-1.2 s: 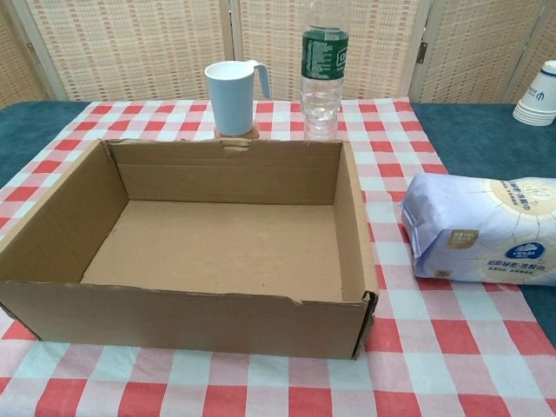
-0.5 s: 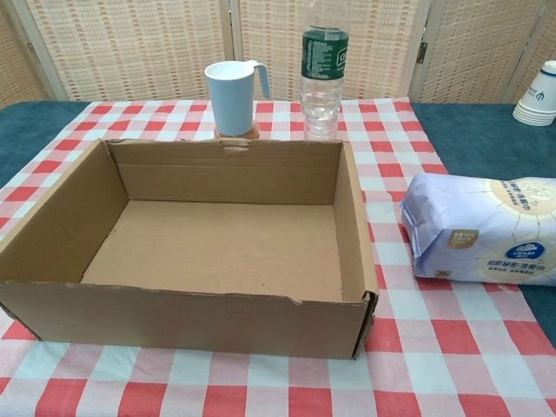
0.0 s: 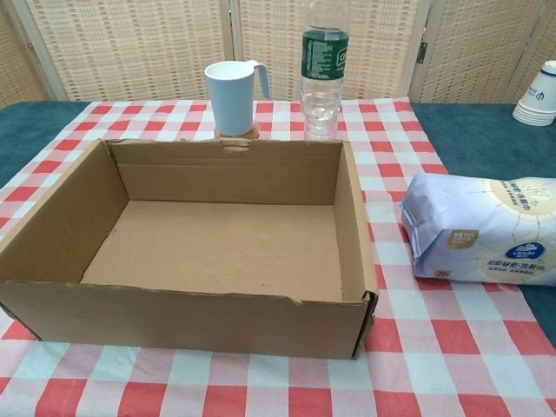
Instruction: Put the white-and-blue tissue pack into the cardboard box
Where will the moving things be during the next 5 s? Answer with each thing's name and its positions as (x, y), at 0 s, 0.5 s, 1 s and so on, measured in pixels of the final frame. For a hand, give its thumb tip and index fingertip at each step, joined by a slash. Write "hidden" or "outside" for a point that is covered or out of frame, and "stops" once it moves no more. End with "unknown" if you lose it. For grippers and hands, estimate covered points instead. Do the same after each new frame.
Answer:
white-and-blue tissue pack: (516, 228) (516, 228) (516, 228) (517, 230) (521, 226) (523, 157) (423, 90) (230, 113) (170, 182) (181, 237) (181, 237)
robot hand with orange fingertips: outside (554, 221)/(502, 146) (554, 237)/(489, 162) (547, 255)/(477, 181) (541, 253)/(484, 178) (543, 185)/(487, 96) (447, 118)/(396, 15) (259, 136)/(222, 36) (189, 181)/(154, 90) (227, 167)/(182, 72) (296, 116)/(240, 14)

